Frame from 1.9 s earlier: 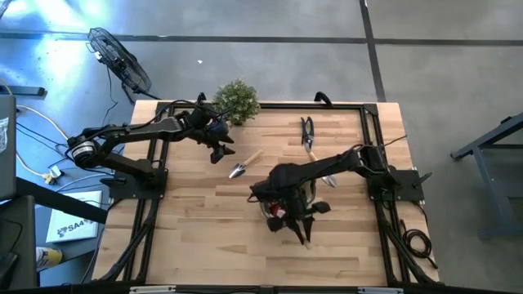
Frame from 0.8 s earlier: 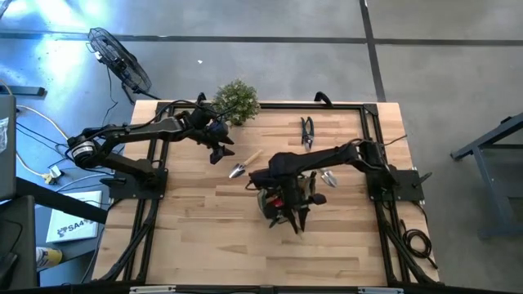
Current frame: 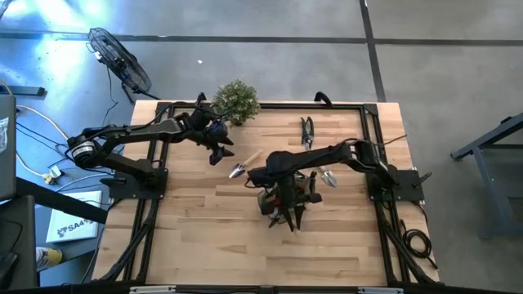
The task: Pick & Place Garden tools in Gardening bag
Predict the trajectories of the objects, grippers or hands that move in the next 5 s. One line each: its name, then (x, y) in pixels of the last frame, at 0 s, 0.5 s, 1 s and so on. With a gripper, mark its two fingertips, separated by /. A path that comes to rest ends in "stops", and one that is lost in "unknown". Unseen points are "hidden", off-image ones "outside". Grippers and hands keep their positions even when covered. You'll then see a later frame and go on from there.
green and tan gardening bag: (286, 194) (285, 193) (284, 191) (283, 186) (283, 183) stops
small wooden-handled garden tool: (293, 218) (290, 213) (287, 205) (282, 201) stops
robot's left gripper: (233, 144)/(234, 154) (233, 145)/(234, 154) (233, 145)/(234, 154) (233, 144)/(234, 154) (233, 144)/(234, 154) (233, 145)/(234, 154) (233, 144)/(234, 154) (235, 147)/(235, 157) (235, 144)/(235, 154) (235, 146)/(235, 155) (241, 131)/(242, 143)
robot's right gripper: (296, 231)/(298, 230) (292, 224)/(296, 223) (289, 215)/(293, 215) (278, 212)/(282, 212) (276, 209)/(282, 208) (274, 206)/(283, 205) (278, 201)/(287, 200) (285, 193)/(295, 192) (287, 206)/(295, 200) (276, 205)/(284, 198) (266, 205)/(274, 197)

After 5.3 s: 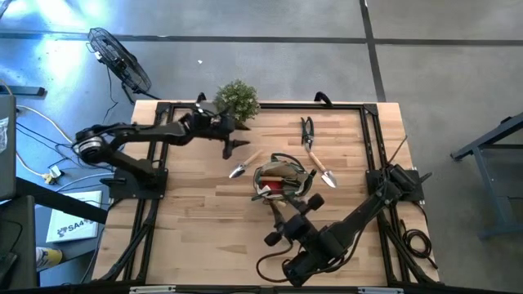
green and tan gardening bag: (283, 180) (283, 181) (283, 187) (284, 193) stops
small wooden-handled garden tool: (279, 198) (279, 199) (284, 204) (291, 209) (293, 210) (293, 210) (292, 210) stops
robot's left gripper: (250, 131)/(251, 143) (262, 148)/(261, 161) (265, 167)/(261, 180) (264, 188)/(259, 200) (267, 198)/(260, 210) (274, 198)/(267, 211) (278, 175)/(274, 189) (258, 150)/(257, 162) (254, 147)/(253, 160) (240, 140)/(240, 153) (239, 150)/(238, 163)
robot's right gripper: (270, 200)/(279, 192) (269, 200)/(278, 193) (269, 201)/(277, 193) (269, 202)/(277, 194) (269, 204)/(277, 196) (269, 205)/(277, 197) (271, 205)/(279, 197) (294, 218)/(300, 210) (291, 220)/(296, 212) (290, 220)/(295, 213) (287, 215)/(292, 208)

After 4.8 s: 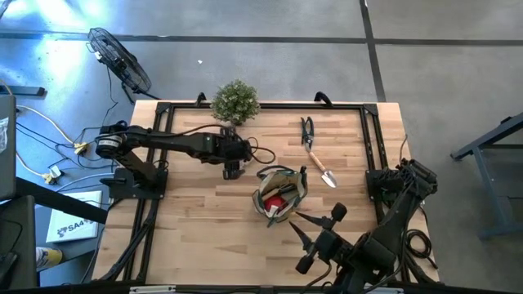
robot's left gripper: (238, 145)/(238, 158) (234, 144)/(235, 157) (232, 146)/(235, 157) (235, 149)/(239, 159) (243, 151)/(247, 161) (246, 153)/(250, 163) (247, 154)/(250, 164) (246, 154)/(250, 164) (248, 157)/(251, 167) (248, 157)/(251, 167) (249, 162)/(250, 164)
robot's right gripper: (290, 219)/(295, 212) (283, 213)/(288, 206) (283, 214)/(288, 207) (282, 212)/(287, 204) (277, 205)/(283, 198) (277, 204)/(283, 197) (277, 203)/(282, 196) (275, 206)/(280, 199) (275, 207)/(280, 200) stops

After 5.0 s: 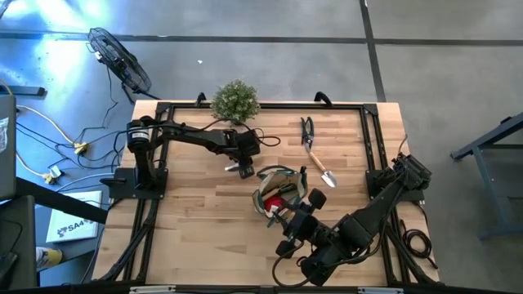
narrow wooden-handled trowel: (244, 164) (242, 162) (240, 159) (235, 165) (218, 205) (220, 212) (232, 203) (239, 202) (243, 199) (246, 195) (249, 191)
robot's left gripper: (249, 162)/(250, 164) (249, 161)/(250, 164) (247, 151)/(248, 154) (243, 158)/(242, 161) (233, 207)/(230, 212) (232, 212)/(230, 217) (249, 208)/(248, 212) (254, 210)/(253, 215) (260, 203)/(259, 207) (264, 201)/(262, 205) (262, 192)/(261, 196)
robot's right gripper: (273, 210)/(278, 203) (272, 221)/(276, 213) (289, 243)/(293, 234) (305, 248)/(309, 238) (306, 248)/(310, 239) (314, 264)/(318, 254) (317, 271)/(320, 261) (312, 270)/(315, 261) stops

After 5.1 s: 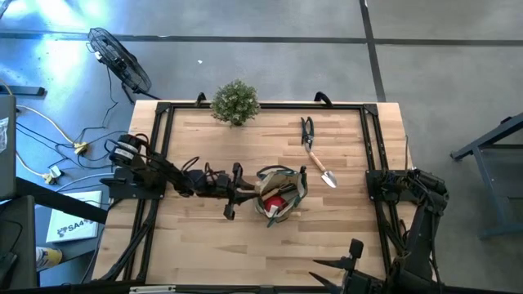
narrow wooden-handled trowel: (250, 190) (252, 190) (255, 190) (260, 192) (259, 197) (257, 199) stops
robot's left gripper: (260, 191)/(260, 195) (262, 189)/(261, 193) (265, 188)/(265, 192) (265, 195)/(265, 199) (262, 201)/(262, 205) (260, 202)/(260, 205) (260, 202)/(260, 209) (260, 201)/(259, 208) (258, 196)/(257, 204) (246, 175)/(246, 183) (234, 182)/(234, 183)
robot's right gripper: (310, 271)/(313, 261) (307, 267)/(310, 258) (306, 267)/(309, 257) (306, 267)/(309, 257) (306, 267)/(309, 257) (306, 267)/(309, 257) (306, 267)/(309, 258) (304, 268)/(306, 258) (304, 269)/(306, 259) (306, 278)/(308, 268) (302, 279)/(304, 269)

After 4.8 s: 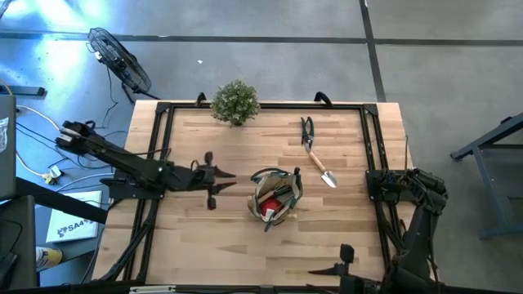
small wooden-handled garden tool: (286, 215) (286, 215) (286, 215) (286, 215) (286, 215) (286, 215) (288, 215) (293, 215) (298, 215) stops
narrow wooden-handled trowel: (255, 199) (255, 199) (255, 199) (255, 199) (255, 199) (255, 199) (256, 201) (259, 208) (263, 214) (265, 218) (265, 219)
robot's left gripper: (236, 177)/(237, 182) (234, 185)/(234, 185) (239, 186)/(239, 186) (241, 178)/(241, 178) (248, 187)/(248, 187) (251, 192)/(251, 192) (252, 195)/(252, 195) (254, 204)/(254, 204) (259, 216)/(259, 216) (261, 232)/(261, 232) (259, 241)/(259, 241)
robot's right gripper: (307, 283)/(308, 273) (290, 285)/(291, 277) (271, 283)/(271, 283) (248, 275)/(248, 275) (241, 255)/(241, 255) (246, 245)/(246, 245) (258, 241)/(258, 241) (277, 230)/(277, 230) (294, 220)/(294, 220) (299, 222)/(299, 222) (301, 223)/(301, 223)

